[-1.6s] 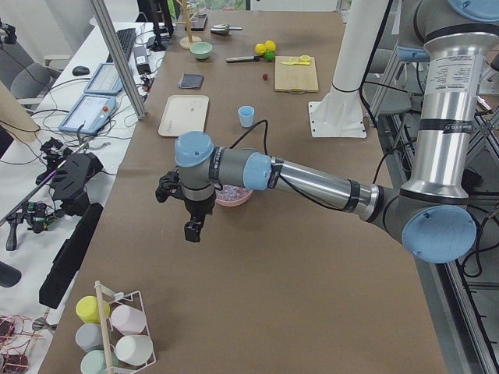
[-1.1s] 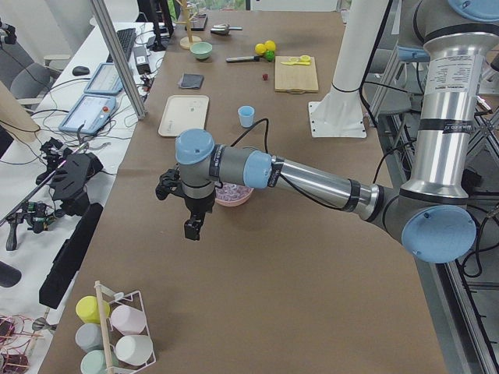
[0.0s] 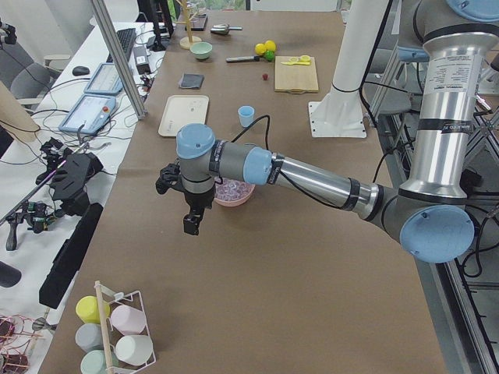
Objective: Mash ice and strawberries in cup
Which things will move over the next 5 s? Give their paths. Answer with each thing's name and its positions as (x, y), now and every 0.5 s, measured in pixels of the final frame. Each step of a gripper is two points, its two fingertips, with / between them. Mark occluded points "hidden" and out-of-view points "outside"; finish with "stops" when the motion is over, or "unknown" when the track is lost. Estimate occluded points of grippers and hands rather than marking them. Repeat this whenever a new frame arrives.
robot's left gripper: (195, 234)/(208, 210) (197, 234)/(209, 211) (197, 233)/(210, 210) (204, 207)/(216, 186) (216, 193)/(228, 176) (225, 191)/(237, 176) (228, 189)/(240, 176) (229, 188)/(240, 176) (228, 189)/(239, 177) (228, 190)/(239, 179) (229, 190)/(237, 182)

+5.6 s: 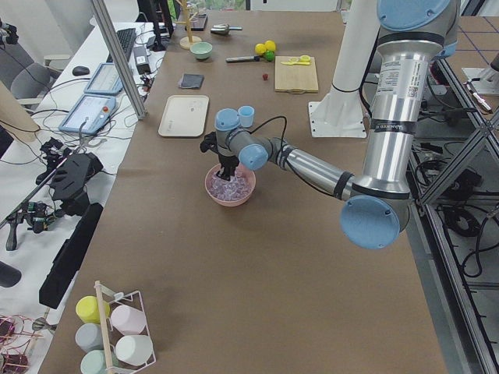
clear ice cube: (224, 179) (224, 155) (224, 133) hidden hidden hidden hidden hidden hidden hidden hidden
robot's left gripper: (228, 179)/(231, 175) (225, 165)/(228, 161) (229, 131)/(231, 127) (242, 112)/(243, 108) (244, 109)/(245, 105) (242, 112)/(245, 100) (231, 133)/(237, 117) (237, 171)/(242, 154) (240, 190)/(243, 172) (238, 192)/(242, 175) (240, 192)/(244, 177)

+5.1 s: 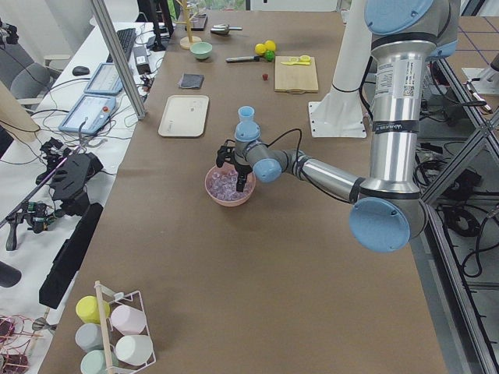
robot's left gripper: (240, 192)/(245, 177) (240, 192)/(245, 176) (240, 191)/(244, 178) (241, 186)/(242, 181) (240, 185)/(242, 180) (240, 182)/(242, 177) (235, 174)/(237, 169) (230, 141)/(230, 136) (239, 111)/(239, 107) (244, 108)/(244, 104) (246, 110)/(247, 104)

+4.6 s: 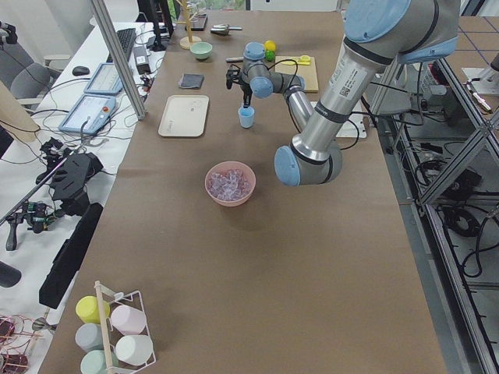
robot's left gripper: (245, 108)/(246, 104) (245, 112)/(246, 101) (232, 128)/(236, 114) (220, 161)/(229, 147) (219, 183)/(231, 170) (227, 189)/(238, 177) (232, 192)/(242, 181) (233, 193)/(242, 183) (236, 187)/(237, 186) (235, 185)/(235, 185) (229, 177)/(231, 175)
robot's right gripper: (268, 2)/outside (261, 7)/(258, 3) (260, 11)/(256, 7) (260, 13)/(257, 9) (261, 14)/(257, 10) (262, 14)/(258, 11) (262, 14)/(258, 11) (262, 14)/(259, 10) (266, 12)/(262, 9) (269, 11)/(265, 8) (270, 10)/(266, 7)

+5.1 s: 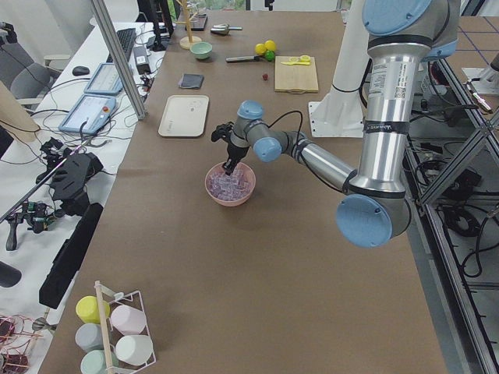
robot's left gripper: (228, 176)/(230, 173) (223, 172)/(226, 168) (221, 176)/(227, 169) (227, 180)/(233, 173) (237, 182)/(243, 174) (238, 185)/(244, 176) (238, 186)/(243, 179) (241, 182)/(244, 178) (240, 173)/(240, 173) (235, 175)/(236, 174) (229, 189)/(234, 180)

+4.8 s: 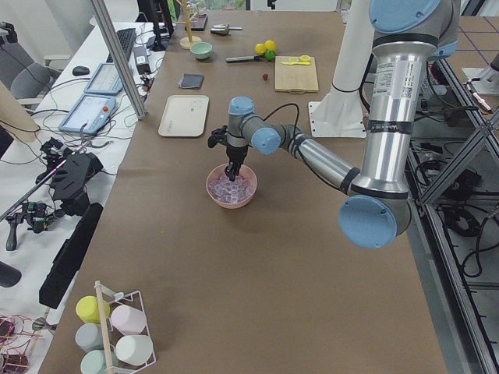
robot's left gripper: (232, 183)/(235, 179) (226, 193)/(232, 183) (228, 198)/(233, 188) (229, 202)/(233, 191) (230, 203)/(234, 192) (230, 204)/(233, 193) (231, 203)/(233, 195) (233, 198)/(234, 193) (229, 174)/(230, 169) (231, 126)/(231, 121) (237, 109)/(236, 104)

